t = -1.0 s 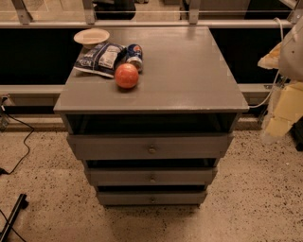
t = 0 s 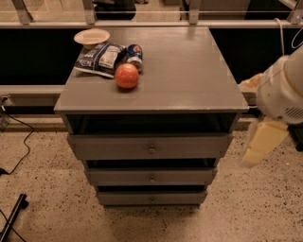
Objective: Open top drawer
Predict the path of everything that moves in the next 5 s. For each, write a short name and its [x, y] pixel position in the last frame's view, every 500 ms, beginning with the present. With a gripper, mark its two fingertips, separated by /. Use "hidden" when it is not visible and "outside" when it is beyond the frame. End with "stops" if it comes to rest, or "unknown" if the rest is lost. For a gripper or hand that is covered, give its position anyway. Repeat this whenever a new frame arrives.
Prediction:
grey top drawer: [151, 132] [151, 132] [151, 132] [151, 132] [151, 132] [151, 132] [151, 132] [151, 133] [151, 134] [151, 141] [151, 150]
robot gripper with yellow fingers: [239, 86]/[244, 164] [223, 102]/[229, 177] [206, 118]/[214, 190] [199, 126]/[208, 191] [192, 128]/[201, 186] [191, 125]/[199, 178] [192, 124]/[197, 170] [192, 126]/[195, 162] [194, 131]/[194, 158] [194, 144]/[195, 170] [194, 163]/[198, 189]

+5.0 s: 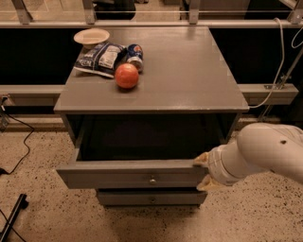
grey top drawer: [151, 150] [151, 152] [151, 152] [151, 152] [151, 152] [151, 153] [151, 154] [151, 156] [151, 162] [151, 164] [151, 165]
robot gripper with yellow fingers: [194, 163]/[198, 189] [194, 173]/[198, 200] [192, 172]/[198, 202] [194, 156]/[196, 161] [190, 149]/[191, 153] [186, 149]/[187, 153] [186, 155]/[187, 159] [185, 161]/[187, 165] [189, 172]/[190, 177] [185, 179]/[185, 185] [179, 181]/[178, 187]

